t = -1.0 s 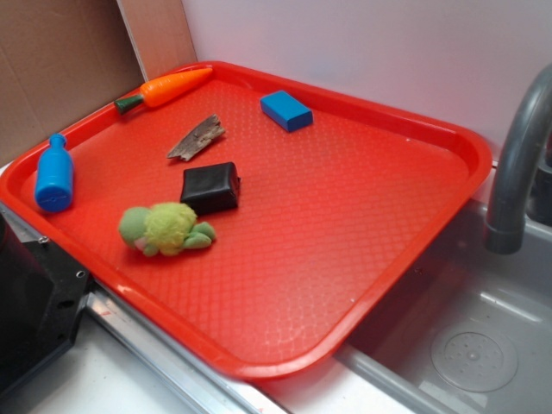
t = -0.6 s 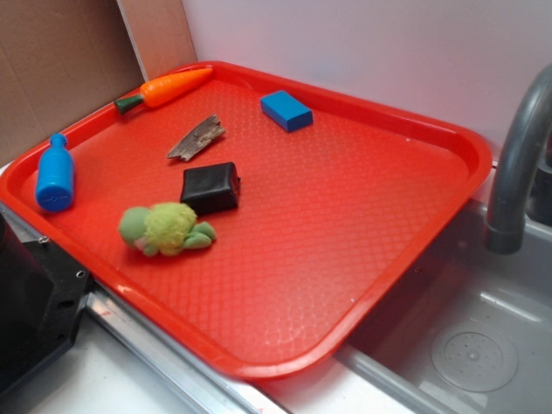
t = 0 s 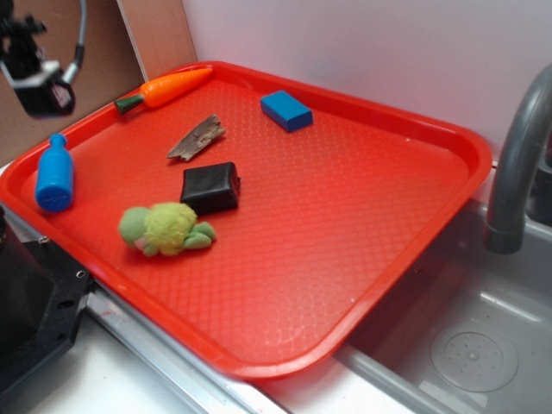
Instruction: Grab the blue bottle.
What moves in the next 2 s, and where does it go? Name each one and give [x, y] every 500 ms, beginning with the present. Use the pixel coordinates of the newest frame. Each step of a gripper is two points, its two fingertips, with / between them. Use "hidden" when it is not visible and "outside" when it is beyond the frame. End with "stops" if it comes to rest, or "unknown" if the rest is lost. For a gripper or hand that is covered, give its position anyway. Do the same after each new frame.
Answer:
blue plastic bottle: [55, 176] [57, 175] [66, 173] [72, 139] [81, 30]
robot's right gripper: outside/[47, 114] [12, 168]/[71, 166] [45, 181]/[101, 185] [53, 156]/[93, 163] [67, 44]/[105, 52]

